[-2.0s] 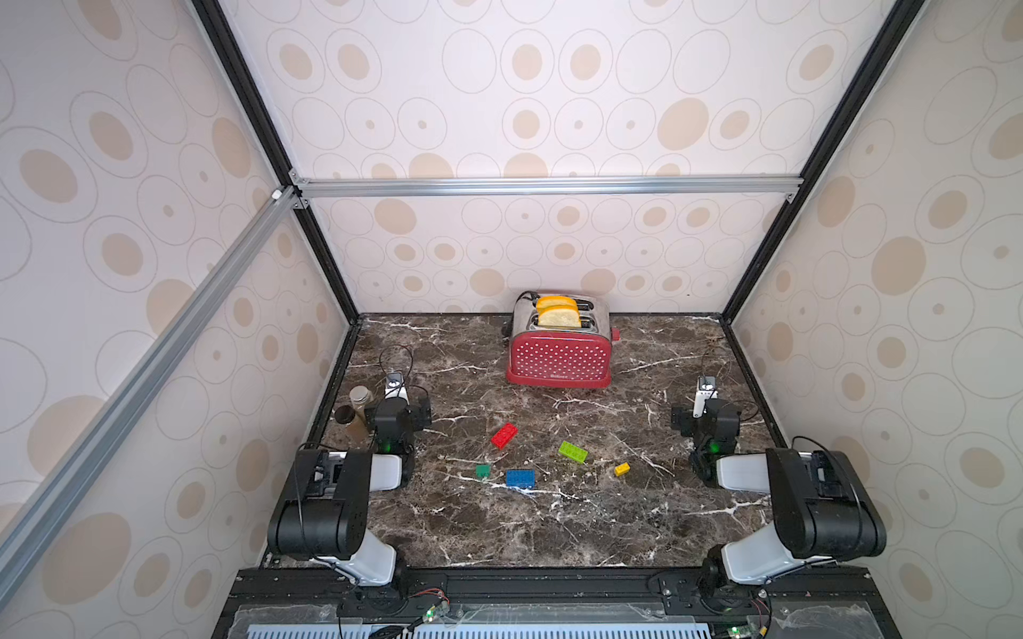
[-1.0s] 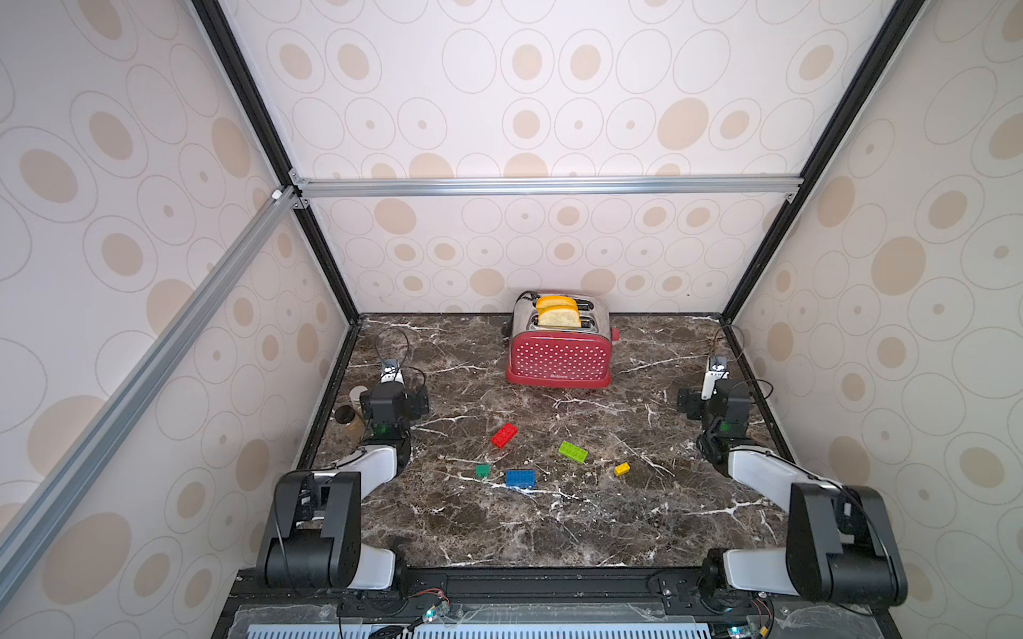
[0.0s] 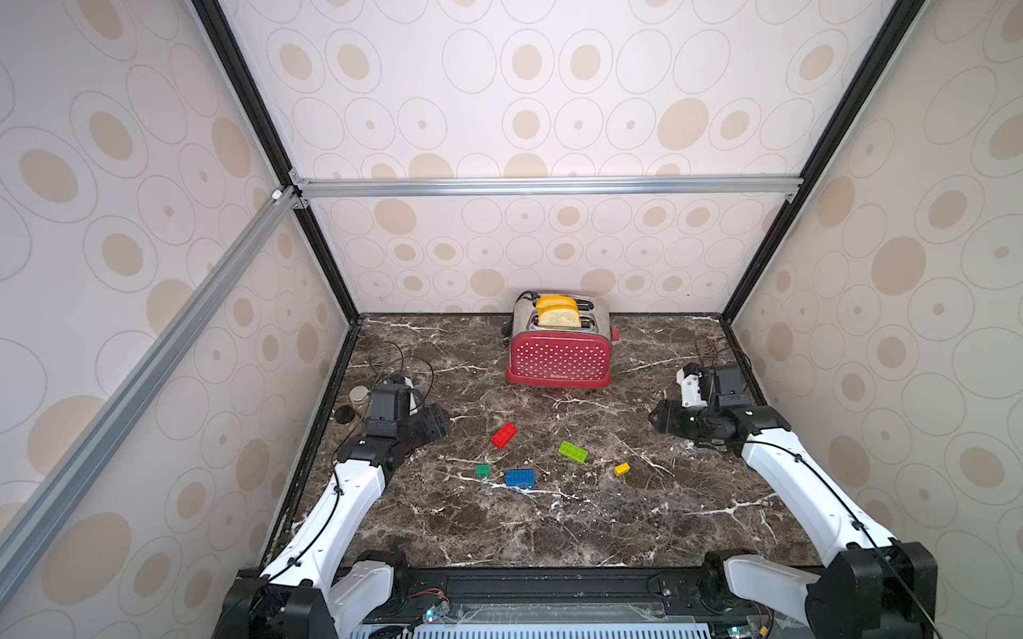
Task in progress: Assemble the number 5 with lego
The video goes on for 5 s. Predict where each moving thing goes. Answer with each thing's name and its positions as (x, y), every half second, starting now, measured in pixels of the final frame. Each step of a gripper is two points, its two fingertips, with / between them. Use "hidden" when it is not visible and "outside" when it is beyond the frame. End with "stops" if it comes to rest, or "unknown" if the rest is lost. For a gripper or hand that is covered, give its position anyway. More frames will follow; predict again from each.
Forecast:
robot's left gripper: (426, 427)/(449, 415) (449, 450)/(470, 441) (451, 450)/(473, 442) (452, 450)/(473, 442) (460, 453)/(480, 447) (494, 449)/(511, 447) (497, 459)/(514, 459) (502, 479)/(517, 478) (520, 489)/(535, 489) (502, 468)/(522, 470) (460, 466)/(482, 464)
robot's right gripper: (650, 415)/(671, 423) (624, 460)/(645, 468) (614, 467)/(631, 475) (610, 462)/(622, 466) (617, 467)/(623, 468) (620, 461)/(626, 463) (608, 460)/(613, 461) (606, 460)/(611, 460) (605, 461)/(610, 462) (580, 459)/(585, 459) (556, 464)/(561, 463)

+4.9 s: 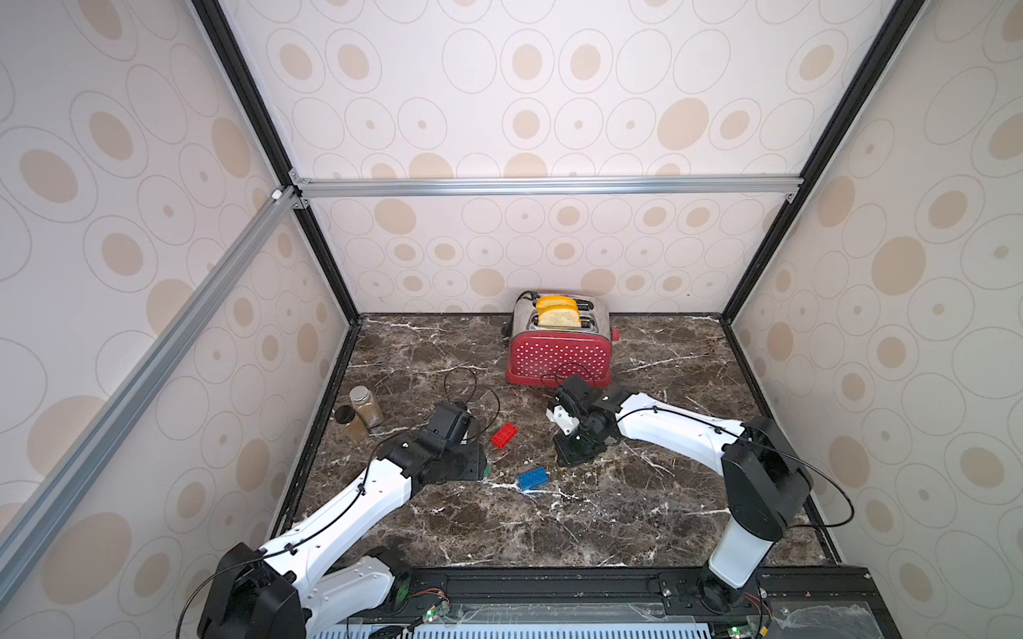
robot's right gripper: (560, 463)/(565, 462) (546, 469)/(551, 467) (542, 473)/(547, 471) (540, 473)/(545, 471) (540, 473)/(545, 472) (553, 461)/(558, 460) (553, 459)/(562, 457) (558, 446)/(570, 443) (591, 446)/(604, 444) (600, 453)/(612, 452) (601, 452)/(613, 452)

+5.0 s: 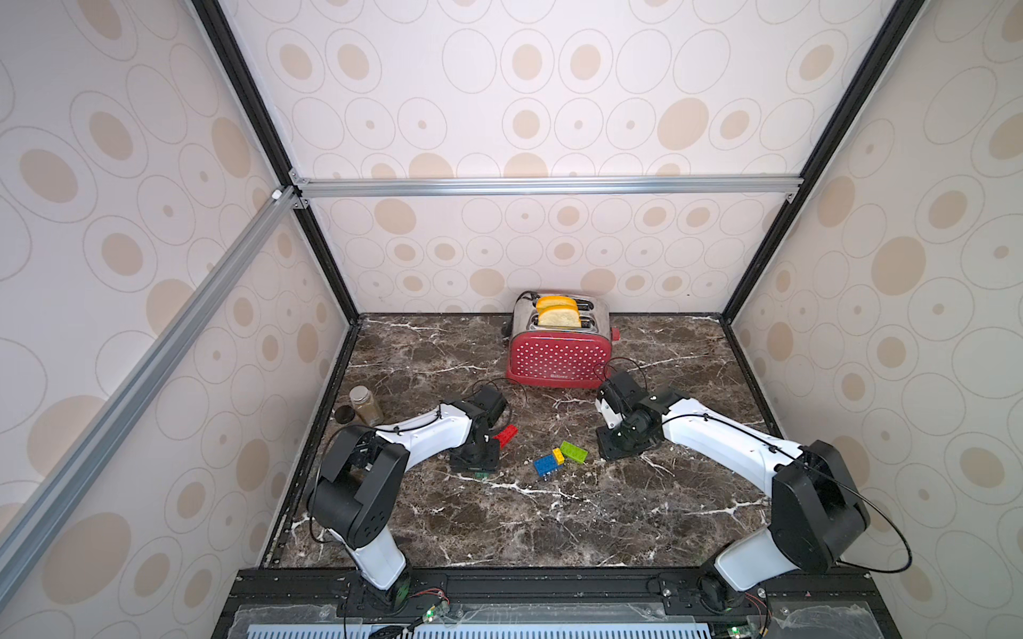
small dark green lego brick: (483, 471) (482, 472) (481, 473) hidden hidden (521, 383) (523, 378) (523, 374) stops
robot's left gripper: (471, 470)/(492, 469) (473, 470)/(493, 469) (477, 468)/(491, 467) (479, 453)/(491, 452) (492, 404)/(503, 398) (516, 382)/(522, 372) (522, 378)/(526, 367) (519, 375)/(522, 363) stops
robot's right gripper: (601, 452)/(613, 452) (601, 455)/(614, 454) (601, 456)/(613, 455) (596, 448)/(609, 447) (580, 402)/(593, 397) (556, 400)/(568, 389) (536, 386)/(548, 374) (524, 377)/(534, 366) (516, 374)/(524, 366) stops

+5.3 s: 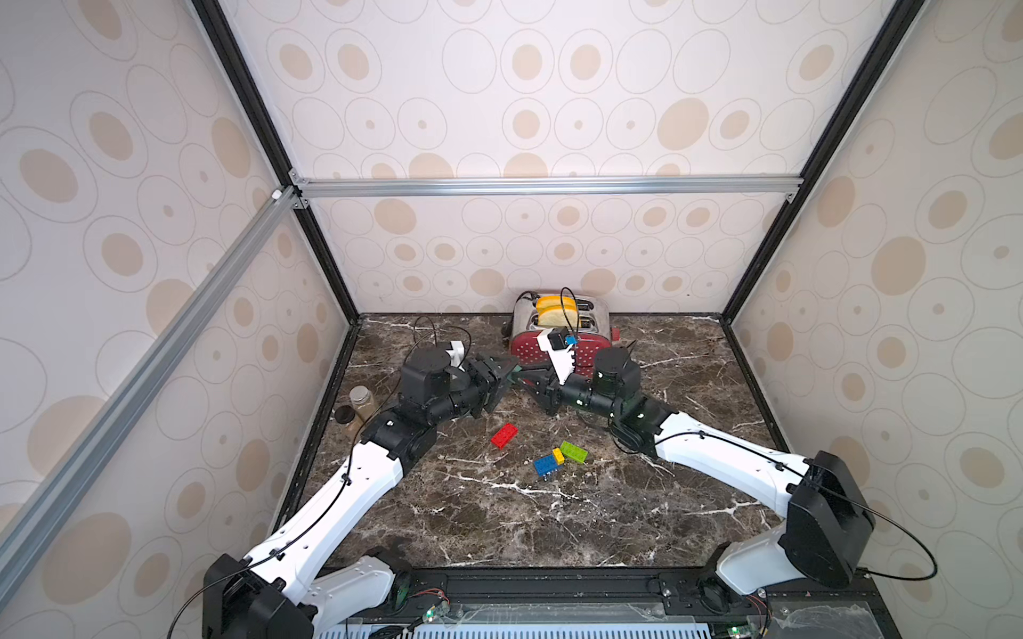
small dark green lego brick: (516, 371) (545, 380) (565, 412) (578, 443) (578, 460) (590, 461) (587, 447) (567, 450) (561, 447) stops
robot's left gripper: (512, 381)/(518, 361) (489, 402)/(501, 384) (469, 432)/(488, 423) (471, 446)/(489, 440) (472, 449)/(490, 443) (472, 449)/(490, 444) (470, 449)/(488, 444) (469, 450)/(486, 445) stops
robot's right gripper: (515, 374)/(518, 371) (544, 382)/(547, 380) (573, 412)/(577, 411) (577, 441)/(581, 440) (577, 458)/(582, 458) (588, 453)/(593, 453) (585, 443)/(590, 444) (561, 450)/(566, 450) (557, 441)/(562, 441) stops

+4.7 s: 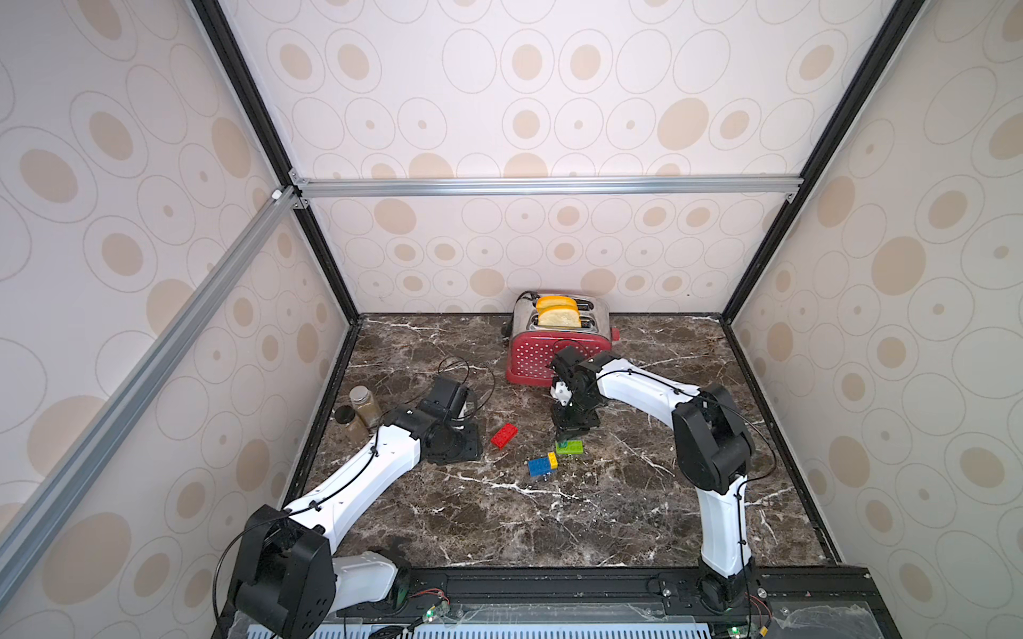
small dark green lego brick: (561, 443) (561, 444) (567, 453) (575, 465) (588, 479) (613, 469) (595, 467) (586, 474) (602, 462) (587, 452) (581, 450)
robot's right gripper: (559, 438)/(564, 439) (557, 439)/(562, 439) (563, 445)/(568, 445) (577, 448)/(582, 448) (583, 476)/(589, 477) (607, 465)/(612, 465) (590, 462)/(595, 462) (584, 468)/(589, 468) (600, 455)/(605, 456) (582, 440)/(588, 440) (578, 445)/(583, 445)

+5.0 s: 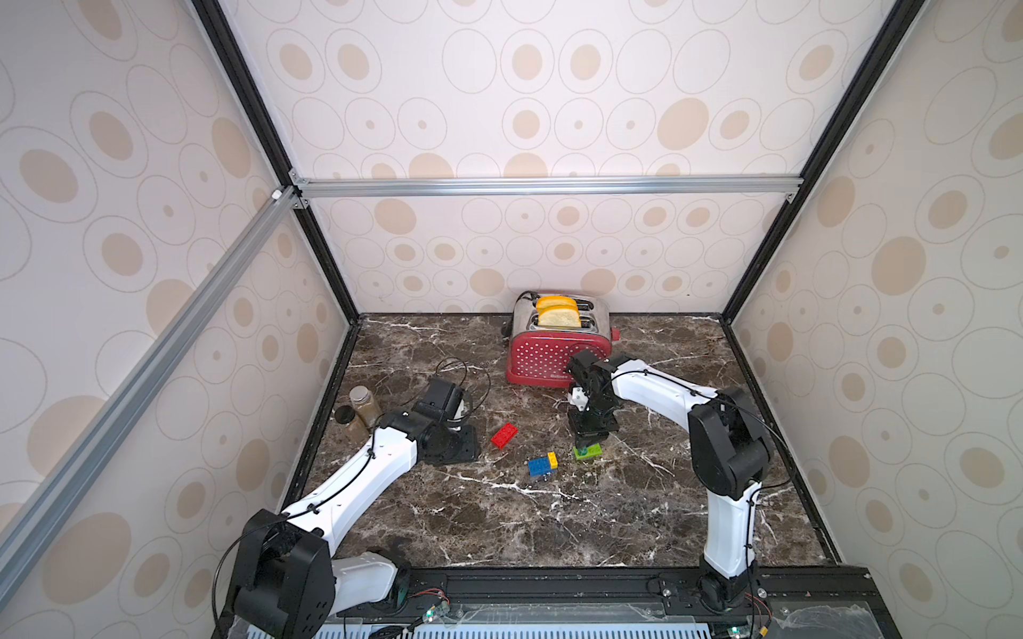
robot's left gripper: (460, 454)/(480, 450) (458, 456)/(478, 452) (458, 456)/(477, 452) (456, 457)/(476, 453) (456, 458)/(475, 454) (455, 458)/(475, 454) (457, 457)/(478, 453) (475, 426)/(493, 422) (492, 426)/(508, 422) (496, 431)/(515, 427) (444, 443)/(465, 435)
robot's right gripper: (578, 446)/(583, 446) (576, 447)/(581, 447) (575, 448)/(580, 448) (575, 451)/(581, 451) (575, 448)/(580, 448) (570, 440)/(583, 439) (569, 425)/(583, 423) (585, 442)/(599, 439) (592, 436)/(605, 434) (576, 435)/(592, 431) (536, 438)/(548, 421)

